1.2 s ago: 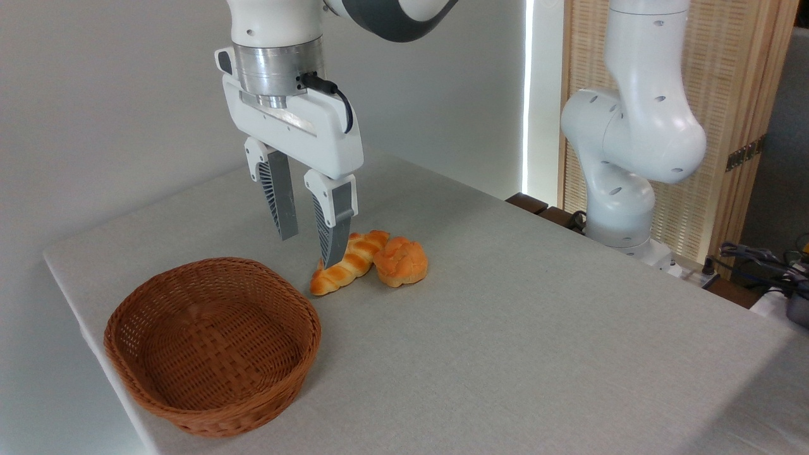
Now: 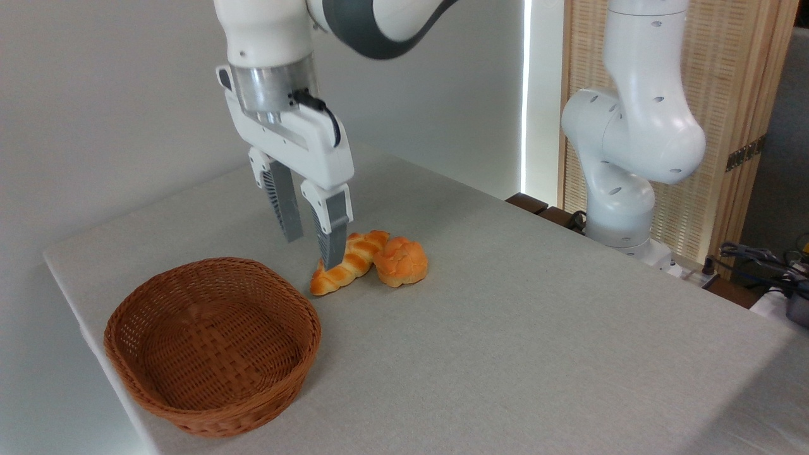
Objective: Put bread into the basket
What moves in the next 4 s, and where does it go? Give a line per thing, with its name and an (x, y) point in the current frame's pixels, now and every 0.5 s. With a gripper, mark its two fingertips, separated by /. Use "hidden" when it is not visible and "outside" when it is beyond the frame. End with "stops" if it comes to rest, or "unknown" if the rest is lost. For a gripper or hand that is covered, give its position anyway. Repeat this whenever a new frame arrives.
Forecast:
round orange bread bun: (401, 262) (401, 262) (400, 257) (401, 256) (389, 254) (352, 248) (287, 264) (252, 304) (254, 343)
robot gripper: (292, 240)/(330, 269) (354, 250)/(384, 276) (384, 251)/(409, 275) (393, 255)/(411, 272) (382, 254)/(396, 268) (344, 245)/(359, 260) (277, 255)/(294, 273) (241, 268)/(263, 292) (241, 262)/(274, 294)

